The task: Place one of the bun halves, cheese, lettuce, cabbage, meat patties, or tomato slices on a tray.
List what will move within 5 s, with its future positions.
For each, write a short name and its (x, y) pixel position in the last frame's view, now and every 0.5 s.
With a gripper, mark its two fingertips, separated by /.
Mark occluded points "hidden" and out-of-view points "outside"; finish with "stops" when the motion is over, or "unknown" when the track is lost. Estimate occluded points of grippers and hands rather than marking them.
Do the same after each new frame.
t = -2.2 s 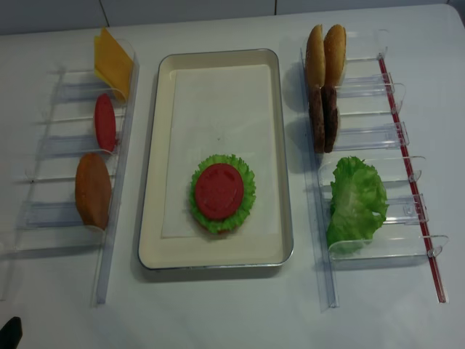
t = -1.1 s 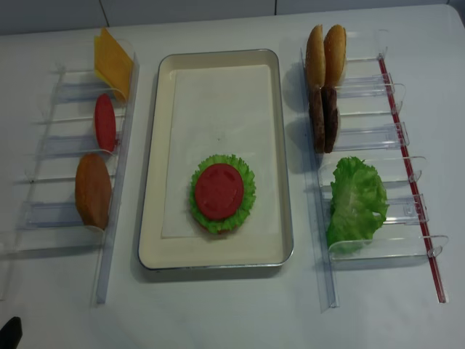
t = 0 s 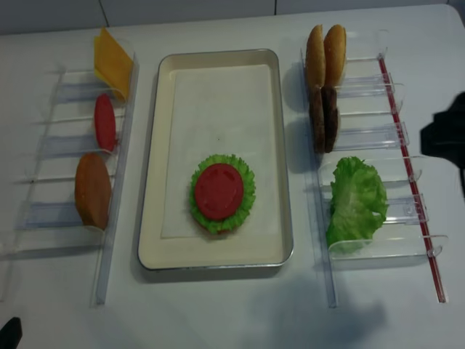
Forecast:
right gripper: (430, 151)/(461, 163) (370, 126)/(402, 129) (331, 107)/(361, 109) (311, 110)/(339, 110) (302, 118)/(330, 115) (299, 122)/(328, 119) (300, 122)/(327, 119) (300, 122)/(327, 120) (301, 125)/(325, 122) (306, 123)/(324, 121) (312, 125)/(323, 123)

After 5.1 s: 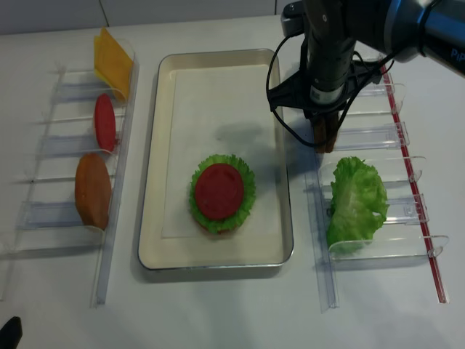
brown meat patty: (318, 119) (320, 111) (317, 89) (295, 98) (261, 127) (225, 150) (210, 168) (216, 167) (215, 174) (215, 181) (217, 182)
right gripper: (313, 125)/(323, 124) (315, 113)/(325, 111) (314, 87)/(324, 86) (296, 93)/(306, 95) (265, 122)/(274, 127) (228, 149)/(236, 154) (213, 167)/(220, 172) (219, 163)/(226, 170) (219, 171)/(226, 178) (219, 178)/(226, 185) (219, 178)/(228, 185)

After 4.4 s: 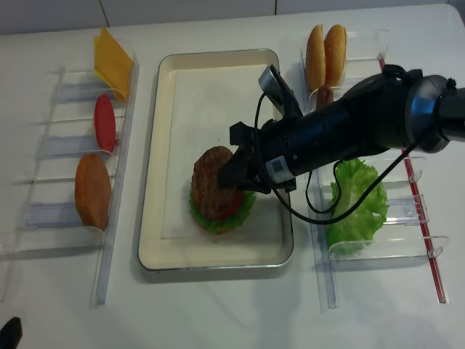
right gripper: (219, 178)/(226, 185) (219, 178)/(227, 185) (220, 177)/(229, 185) (220, 176)/(231, 185) (220, 174)/(236, 185) (219, 172)/(242, 185) (221, 170)/(249, 183) (236, 169)/(268, 174) (257, 175)/(291, 171) (298, 181)/(328, 175) (373, 231)/(401, 256)

